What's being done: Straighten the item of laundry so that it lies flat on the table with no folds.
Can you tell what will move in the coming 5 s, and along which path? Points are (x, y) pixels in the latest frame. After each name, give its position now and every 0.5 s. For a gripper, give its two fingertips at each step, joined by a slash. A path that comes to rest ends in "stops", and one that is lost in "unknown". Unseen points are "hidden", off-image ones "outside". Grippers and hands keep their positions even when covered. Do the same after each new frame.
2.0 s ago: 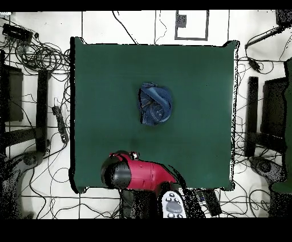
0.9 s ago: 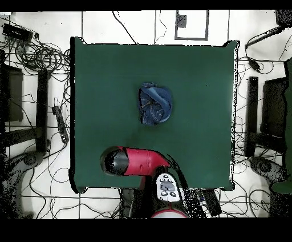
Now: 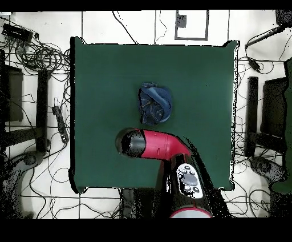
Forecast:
gripper: (132, 136)/(142, 136) (143, 130)/(152, 130) (146, 129)/(155, 128) (145, 132)/(153, 131) (143, 130)/(152, 129) (136, 127)/(146, 130) (140, 128)/(147, 134) (147, 130)/(154, 136) (154, 132)/(163, 136) (145, 128)/(155, 129) (131, 126)/(140, 123)

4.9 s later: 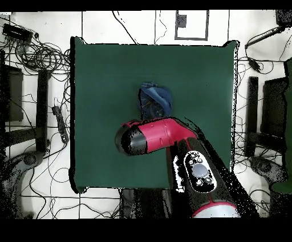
blue denim jeans: (155, 104) (155, 104) (155, 104) (155, 104) (152, 107) (150, 110) stops
gripper: (134, 126)/(144, 124) (131, 127)/(139, 122) (138, 128)/(146, 123) (148, 125)/(156, 119) (151, 124)/(158, 118) (154, 124)/(161, 118) (158, 122)/(166, 116) (156, 118)/(164, 112) (153, 111)/(161, 105) (154, 106)/(162, 100) (156, 107)/(163, 100)

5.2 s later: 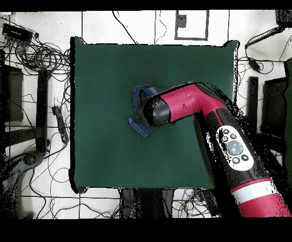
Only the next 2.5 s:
blue denim jeans: (150, 110) (150, 110) (150, 110) (147, 111) (134, 122) (111, 141)
gripper: (155, 108)/(163, 102) (153, 109)/(160, 103) (153, 103)/(154, 102) (151, 108)/(152, 107) (136, 123)/(136, 123) (108, 148)/(109, 148)

